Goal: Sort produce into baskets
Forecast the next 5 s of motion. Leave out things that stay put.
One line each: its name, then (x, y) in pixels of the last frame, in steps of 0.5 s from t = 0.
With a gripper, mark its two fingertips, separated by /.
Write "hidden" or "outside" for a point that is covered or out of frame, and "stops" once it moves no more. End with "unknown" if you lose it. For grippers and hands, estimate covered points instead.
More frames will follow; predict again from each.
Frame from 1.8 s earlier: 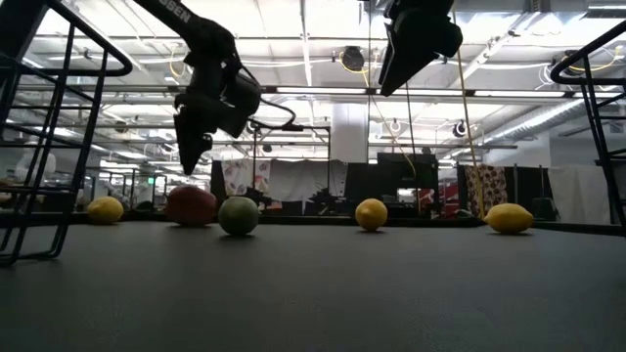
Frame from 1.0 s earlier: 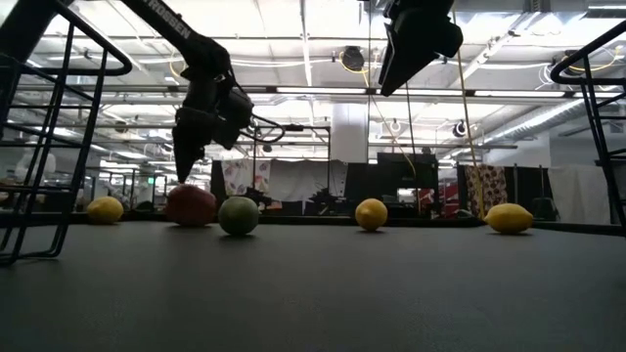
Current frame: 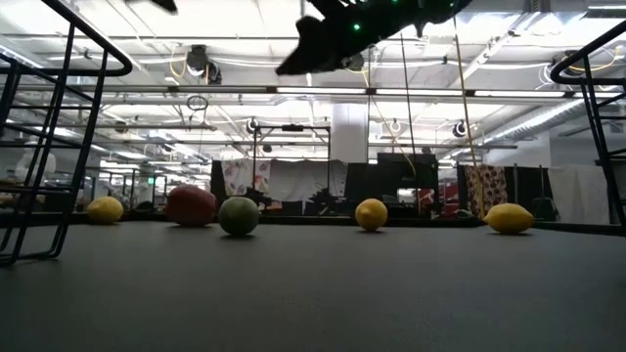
left gripper: (174, 13)/(177, 12) outside outside outside outside (186, 3)/(199, 2) (185, 4)/(197, 4) (183, 6)/(196, 6) (182, 8)/(194, 9) (179, 29)/(190, 32) (190, 33)/(193, 32)
right gripper: (277, 72)/(280, 74) (251, 88)/(255, 91) (228, 111)/(237, 115) (205, 134)/(219, 140) (198, 162)/(219, 170) (192, 173)/(220, 192) (182, 183)/(213, 200) (173, 196)/(204, 202) (164, 209)/(195, 203) (184, 155)/(202, 161) (195, 158)/(212, 165)

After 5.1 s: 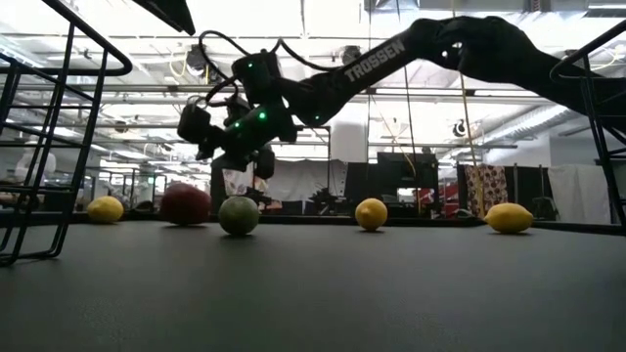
red mango: (184, 204) (182, 204) (194, 204) (206, 204) (217, 205) (226, 205) (231, 205) stops
green lime: (239, 215) (239, 215) (241, 215) (243, 214) (246, 215) (254, 217) (258, 216) (266, 217) (255, 216) (259, 217) (261, 217)
left gripper: (192, 34)/(194, 32) (192, 34)/(194, 32) (181, 56)/(184, 54) (171, 78)/(173, 76) (167, 103)/(170, 101) (193, 141)/(196, 139) (196, 154)/(200, 151) (208, 169)/(213, 166) (221, 190)/(226, 186) (226, 196)/(231, 190) (226, 198)/(233, 191)
right gripper: (197, 158)/(214, 166) (187, 174)/(202, 182) (198, 193)/(206, 194) (208, 212)/(209, 206) (231, 207)/(226, 197) (302, 110)/(299, 106) (294, 130)/(293, 129) (285, 139)/(286, 140) (292, 116)/(290, 111) (295, 111)/(292, 107) (295, 111)/(292, 107)

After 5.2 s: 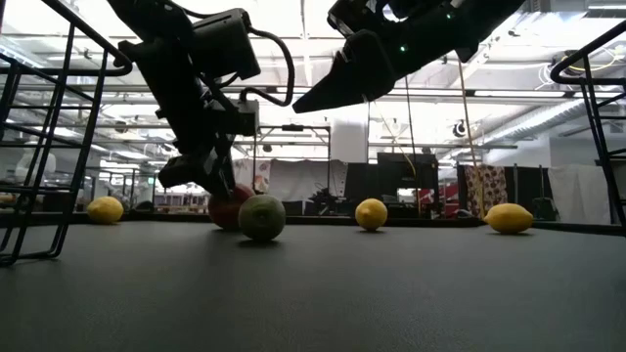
red mango: (232, 206) (232, 206) (232, 206) (233, 206) (233, 205) (226, 153) (142, 35) (23, 11) (4, 124) hidden hidden
left gripper: (226, 198)/(234, 192) (227, 200)/(237, 193) (228, 200)/(234, 195) (228, 201)/(234, 196) (228, 198)/(234, 194) (219, 130)/(225, 129) outside outside outside outside outside
right gripper: (295, 111)/(292, 107) (295, 111)/(292, 107) (295, 111)/(292, 107) (295, 111)/(292, 107) (295, 111)/(292, 107) (325, 101)/(322, 96) (358, 106)/(354, 101) (363, 108)/(359, 103) (364, 108)/(360, 104) (364, 121)/(361, 116) (368, 146)/(363, 142)

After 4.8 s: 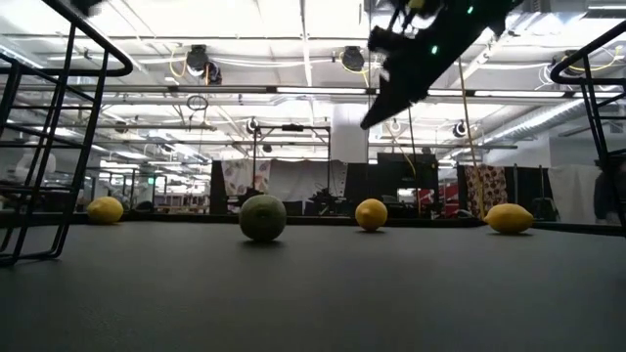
yellow lemon: (371, 214) (371, 214) (371, 214) (363, 214) (367, 214) (372, 194) (358, 111) (333, 22) (332, 12) (354, 48) (354, 63)
left gripper: outside outside (230, 5)/(235, 1) (230, 6)/(235, 2) (229, 7)/(235, 2) (231, 9)/(237, 4) (235, 11)/(241, 6) outside outside outside (334, 52)/(370, 27)
right gripper: (364, 128)/(361, 124) (373, 167)/(366, 162) (381, 205)/(372, 200) (381, 215)/(366, 207) (374, 223)/(360, 212) (376, 207)/(364, 194) (358, 106)/(350, 106) (330, 3)/(323, 16) (328, 4)/(322, 8) (353, 20)/(344, 42) (352, 37)/(345, 56)

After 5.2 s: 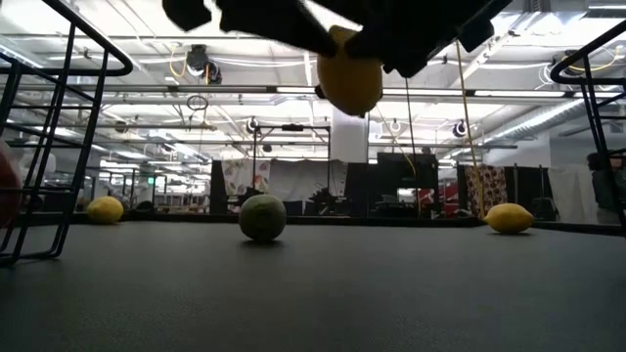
yellow lemon: (350, 71) (352, 81) (353, 82) (321, 55) (268, 9) hidden hidden hidden hidden hidden hidden
left gripper: (334, 52)/(370, 27) (336, 97)/(358, 61) (339, 98)/(357, 65) outside outside outside outside outside (89, 34)/(96, 28) (174, 27)/(180, 22) (176, 27)/(182, 22)
right gripper: (347, 48)/(341, 65) (350, 60)/(344, 75) (351, 60)/(345, 77) (365, 53)/(348, 86) (389, 40)/(352, 100) (363, 75)/(341, 106) (323, 124)/(319, 120) (275, 179)/(271, 175) (266, 209)/(259, 204) (284, 229)/(276, 220) (267, 228)/(260, 219)

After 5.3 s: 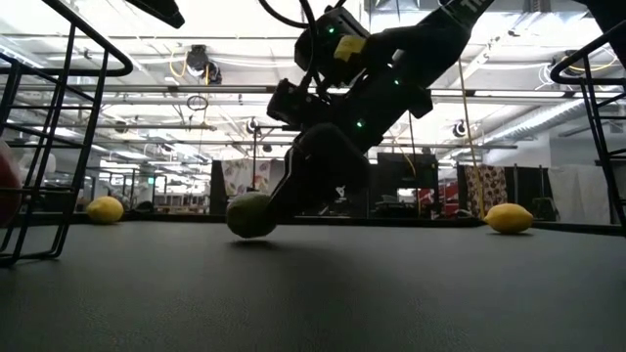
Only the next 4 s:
green lime: (251, 215) (270, 213) (226, 213) (172, 215) (155, 216) (150, 216) (143, 218) (186, 203) (281, 154)
left gripper: (178, 27)/(184, 22) (178, 27)/(184, 22) (184, 25)/(188, 11) (186, 23)/(189, 6) (188, 25)/(191, 11) (189, 29)/(193, 16) (188, 32)/(192, 21) (187, 35)/(190, 26) (181, 25)/(192, 21)
right gripper: (257, 227)/(249, 218) (285, 239)/(272, 224) (259, 226)/(251, 218) (231, 192)/(237, 206) (183, 152)/(210, 181) (138, 177)/(170, 188) (134, 247)/(151, 226) (178, 229)/(186, 210) (287, 175)/(274, 157)

